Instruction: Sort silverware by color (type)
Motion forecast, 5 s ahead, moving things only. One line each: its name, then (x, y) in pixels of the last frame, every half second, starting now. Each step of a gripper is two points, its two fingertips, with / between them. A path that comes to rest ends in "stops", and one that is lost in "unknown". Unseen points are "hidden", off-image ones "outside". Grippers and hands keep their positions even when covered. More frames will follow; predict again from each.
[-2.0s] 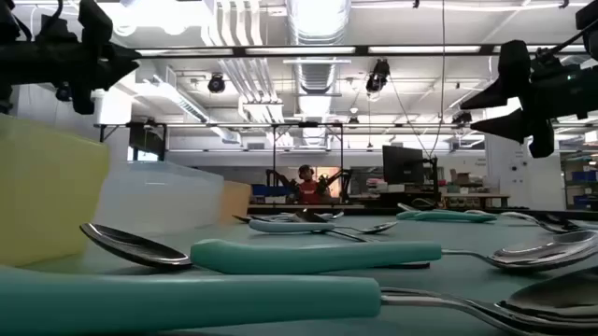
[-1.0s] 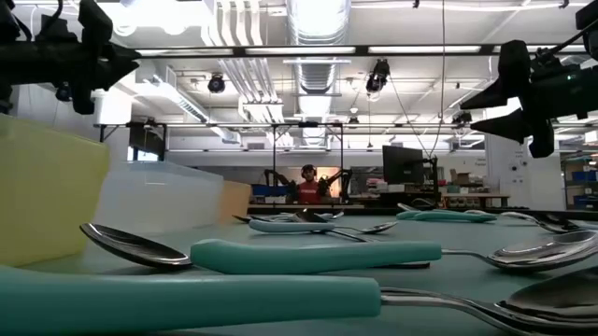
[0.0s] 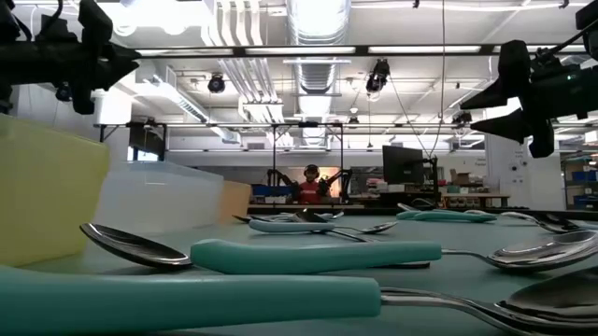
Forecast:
teal-handled spoon: (449, 214) (449, 214) (449, 214) (449, 214) (449, 214) (449, 214) (449, 214) (449, 214) (451, 214) (454, 214) (441, 193)
robot's right gripper: (458, 133)/(468, 147) (458, 133)/(468, 147) (458, 133)/(468, 147) (459, 133)/(470, 146) (456, 126)/(465, 143) (456, 117)/(469, 127) (460, 153)/(479, 158) (463, 197)/(485, 198) (456, 226)/(477, 224) (464, 238)/(468, 237) (436, 201)/(440, 202)

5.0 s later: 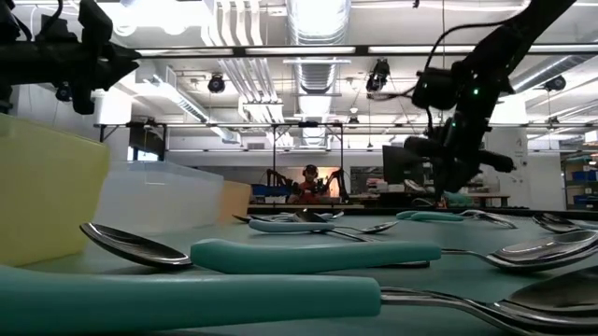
teal-handled spoon: (441, 193) (412, 157) (405, 149) (396, 140) (372, 122) (333, 108) (286, 106) (262, 104) (260, 102) (258, 99) (246, 104)
robot's left gripper: (137, 62)/(139, 56) (137, 62)/(139, 56) (131, 67)/(134, 60) (124, 72)/(127, 65) (141, 67)/(141, 59) (188, 74)/(191, 68) (210, 95)/(214, 90) (236, 107)/(241, 100) (264, 109)/(271, 101) (265, 109)/(269, 104) (257, 114)/(258, 113)
robot's right gripper: (436, 201)/(440, 202) (407, 166)/(411, 168) (397, 157)/(401, 159) (392, 151)/(395, 154) (364, 123)/(367, 126) (318, 112)/(321, 115) (273, 114)/(276, 117) (253, 104)/(256, 107) (253, 104)/(257, 107) (250, 100)/(253, 104) (257, 100)/(262, 106)

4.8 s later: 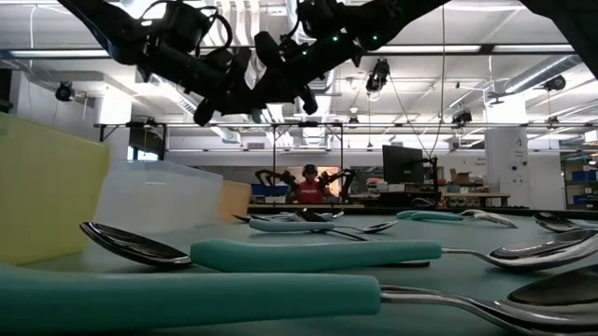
teal-handled spoon: (256, 97) (230, 115) (149, 172) hidden hidden hidden hidden hidden hidden hidden hidden
teal-handled spoon: (461, 217) (461, 217) (461, 217) (461, 217) (461, 217) (461, 217) (408, 198) (309, 141) (271, 98) (267, 93) (264, 90)
robot's left gripper: (263, 110)/(265, 108) (220, 144)/(222, 143) (158, 185)/(160, 188) (156, 185)/(160, 190) (190, 134)/(196, 135) (201, 123)/(207, 121) (205, 128)/(209, 122) (218, 104)/(220, 95) (241, 88)/(243, 74) (263, 94)/(266, 80) (271, 86)/(272, 77)
robot's right gripper: (250, 100)/(253, 104) (294, 115)/(303, 122) (361, 166)/(370, 165) (404, 186)/(414, 183) (434, 217)/(444, 215) (432, 235)/(437, 234) (386, 214)/(390, 214) (282, 115)/(285, 118) (264, 85)/(266, 88) (260, 74)/(263, 77) (256, 71)/(259, 74)

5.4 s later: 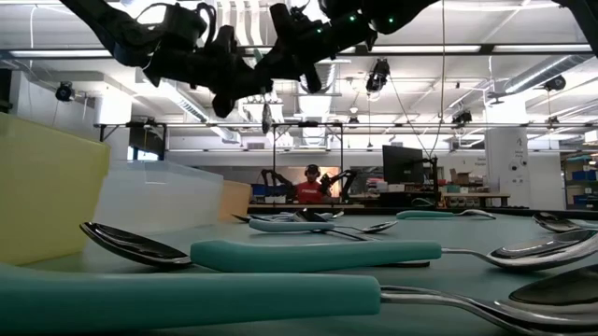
teal-handled spoon: (263, 91) (223, 132) hidden hidden hidden hidden hidden hidden hidden hidden hidden
light blue-handled spoon: (587, 225) (587, 225) (587, 225) (587, 225) (587, 225) (587, 225) (573, 229) (560, 230) (553, 229) stops
all-metal spoon: (574, 227) (574, 227) (574, 227) (574, 227) (574, 227) (574, 227) (525, 228) (513, 229) stops
robot's left gripper: (270, 88)/(271, 86) (227, 140)/(228, 139) (176, 177)/(178, 179) (181, 172)/(184, 173) (205, 120)/(208, 112) (211, 71)/(215, 61) (219, 27)/(221, 13) (213, 8)/outside (212, 5)/outside (213, 6)/outside (214, 9)/outside
robot's right gripper: (256, 71)/(260, 76) (290, 105)/(300, 114) (352, 153)/(365, 155) (426, 166)/(444, 161) (513, 213)/(533, 203) (570, 229)/outside (574, 261)/outside (556, 258)/(574, 258) (533, 243)/(555, 244) (531, 228)/(551, 231) (537, 246)/(558, 246)

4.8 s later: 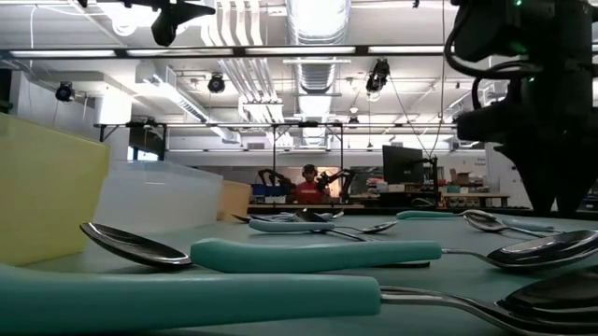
light blue-handled spoon: (549, 229) (549, 229) (540, 228) (443, 144) (363, 87) (348, 76) (335, 63) (332, 65) (294, 78) (204, 110) (131, 135)
all-metal spoon: (513, 229) (513, 229) (504, 229) (488, 228) (482, 228) stops
robot's left gripper: (214, 9)/outside (214, 9)/outside (230, 33)/(230, 14) (265, 62)/(271, 48) (303, 54)/(310, 35) (310, 47)/(319, 29) (310, 48)/(319, 31) (315, 36)/(317, 32) (301, 61)/(302, 59) (190, 84)/(191, 83) (139, 112)/(145, 106)
robot's right gripper: (547, 234)/(567, 235) (552, 269)/(571, 266) (525, 243)/(526, 243) (390, 116)/(390, 117) (356, 102)/(356, 102) (345, 93)/(345, 93) (328, 72)/(328, 72) (326, 72)/(326, 72) (342, 68)/(349, 72) (409, 115)/(419, 117) (448, 175)/(460, 175)

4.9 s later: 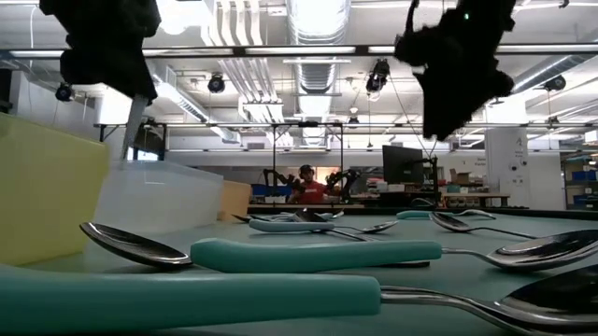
all-metal spoon: (482, 228) (482, 228) (482, 228) (482, 228) (481, 228) (480, 228) (407, 171) (335, 114) (262, 58) (254, 57) (247, 56)
robot's left gripper: (149, 105)/(153, 99) (102, 124)/(108, 122) (125, 116)/(133, 113) (134, 112)/(143, 108) (135, 112)/(144, 108) (138, 111)/(147, 106) (192, 99)/(201, 90) (228, 104)/(240, 95) (242, 91)/(252, 83) (248, 80)/(258, 72) (246, 77)/(257, 69)
robot's right gripper: (431, 156)/(442, 158) (510, 249)/(523, 243) (517, 267)/(519, 264) (501, 246)/(505, 242) (476, 238)/(483, 237) (493, 263)/(495, 262) (396, 200)/(396, 200) (278, 88)/(278, 88) (257, 67)/(258, 67) (247, 64)/(247, 64) (238, 53)/(238, 53)

